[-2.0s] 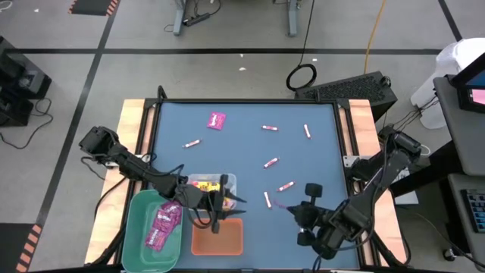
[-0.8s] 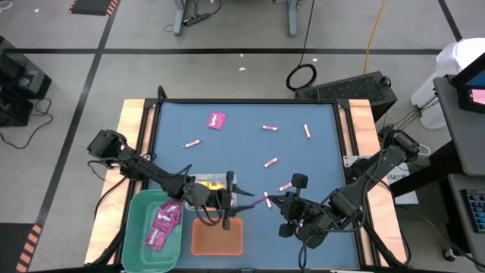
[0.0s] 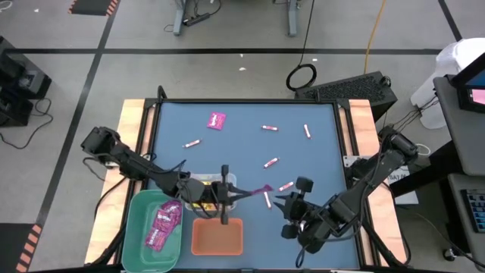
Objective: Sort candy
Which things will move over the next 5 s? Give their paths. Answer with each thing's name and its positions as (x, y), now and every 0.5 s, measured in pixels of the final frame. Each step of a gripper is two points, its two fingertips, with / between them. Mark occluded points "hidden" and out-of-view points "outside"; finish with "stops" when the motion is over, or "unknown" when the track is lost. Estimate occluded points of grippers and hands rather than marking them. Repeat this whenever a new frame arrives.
pink candy packet: (261, 190) (242, 181) (238, 184) (236, 186) (238, 184) (232, 204) (196, 219) (170, 228) stops
robot's left gripper: (251, 194)/(251, 194) (233, 185)/(233, 185) (228, 186)/(228, 186) (227, 189)/(227, 189) (229, 185)/(229, 185) (224, 206)/(224, 206) (189, 220)/(188, 220) (159, 223)/(159, 223) (162, 216)/(162, 220) (171, 225)/(170, 232) (202, 177)/(204, 184)
robot's right gripper: (275, 201)/(276, 197) (273, 209)/(274, 203) (270, 211)/(272, 206) (269, 212)/(271, 207) (264, 205)/(266, 200) (263, 203)/(264, 198) (264, 206)/(266, 201) (264, 205)/(265, 200) (264, 203)/(265, 198) (263, 200)/(264, 195) (262, 183)/(263, 179)

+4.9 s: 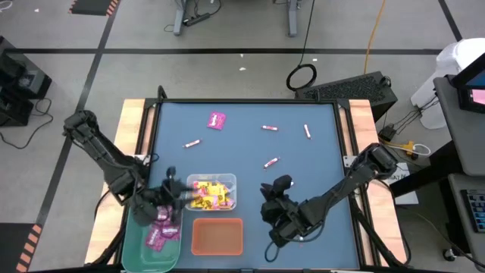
robot's left gripper: (199, 190)/(200, 198) (211, 147)/(215, 153) (205, 135)/(208, 141) (196, 136)/(200, 141) (193, 137)/(196, 142) (205, 135)/(206, 140) (199, 131)/(201, 135) (200, 135)/(202, 139) (200, 135)/(201, 140) (205, 131)/(207, 135) (217, 131)/(218, 132)
robot's right gripper: (261, 187)/(262, 183) (267, 158)/(267, 154) (251, 139)/(251, 134) (236, 121)/(237, 116) (224, 117)/(225, 113) (224, 132)/(225, 128) (216, 126)/(217, 123) (218, 123)/(218, 123) (229, 133)/(229, 133) (273, 138)/(273, 137) (292, 144)/(292, 144)

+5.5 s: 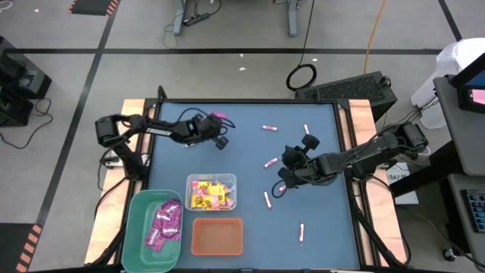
pink candy packet: (217, 121) (217, 121) (218, 122) (220, 130) (221, 135) (222, 137) (222, 137) (223, 137) (227, 142) (233, 150) (240, 158)
robot's left gripper: (218, 129)/(218, 129) (216, 133)/(216, 133) (215, 124)/(215, 124) (214, 130)/(214, 130) (217, 143)/(217, 143) (212, 140)/(214, 146) (211, 139)/(214, 146) (212, 141)/(213, 145) (216, 143)/(216, 143) (228, 147)/(228, 147) (233, 157)/(233, 157)
robot's right gripper: (286, 146)/(286, 146) (285, 147)/(285, 147) (284, 147)/(284, 147) (286, 148)/(286, 148) (287, 149)/(287, 149) (285, 150)/(285, 150) (285, 149)/(285, 149) (284, 150)/(284, 150) (283, 151)/(283, 151) (266, 160)/(267, 158) (249, 170)/(252, 162)

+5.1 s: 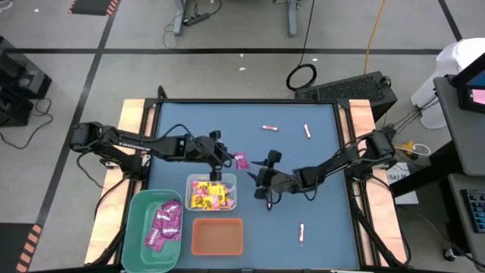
pink candy packet: (241, 160) (239, 160) (238, 161) (238, 166) (239, 168) (237, 169) (235, 171) (233, 172) (229, 188) (221, 200) (207, 206)
robot's left gripper: (234, 157)/(234, 157) (234, 157)/(234, 157) (231, 158)/(231, 162) (231, 165)/(231, 170) (232, 169)/(232, 169) (226, 174)/(226, 175) (227, 177)/(227, 178) (227, 175)/(227, 175) (225, 182)/(225, 182) (218, 195)/(218, 195) (211, 200)/(211, 200)
robot's right gripper: (248, 171)/(251, 162) (246, 163)/(248, 160) (247, 162)/(247, 161) (246, 163)/(246, 163) (246, 167)/(247, 165) (256, 191)/(257, 185) (261, 206)/(261, 200) stops

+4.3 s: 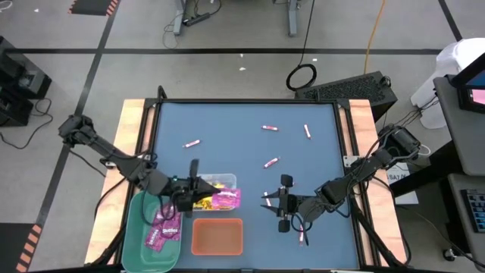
pink candy packet: (226, 198) (213, 204) (199, 210) (174, 215) (156, 221) (152, 227) (151, 231) stops
robot's left gripper: (221, 192)/(221, 193) (215, 193)/(215, 193) (200, 205)/(200, 205) (170, 212)/(170, 212) (155, 213)/(155, 213) (153, 217)/(153, 217) (157, 214)/(157, 221) (183, 214)/(182, 221) (196, 158)/(198, 165) (203, 144)/(204, 151) (193, 138)/(196, 143)

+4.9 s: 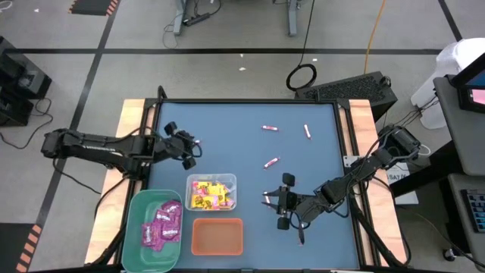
pink and white candy roll: (192, 143) (192, 143) (192, 143) (192, 143) (193, 143) (193, 143) (194, 143) (203, 144) (213, 146) (225, 162) (227, 177)
robot's left gripper: (194, 137)/(197, 143) (188, 139)/(192, 143) (189, 141)/(193, 145) (189, 143)/(192, 147) (188, 143)/(191, 147) (188, 142)/(192, 148) (192, 146)/(192, 147) (195, 144)/(196, 146) (211, 146)/(212, 148) (225, 162)/(225, 165) (226, 179)/(226, 182)
robot's right gripper: (263, 202)/(263, 195) (262, 200)/(263, 194) (261, 197)/(263, 191) (261, 197)/(263, 191) (255, 198)/(256, 192) (253, 203)/(254, 196) (253, 203)/(254, 196) (253, 203)/(254, 196) (253, 201)/(254, 194) (245, 186)/(246, 180) (238, 179)/(240, 172)

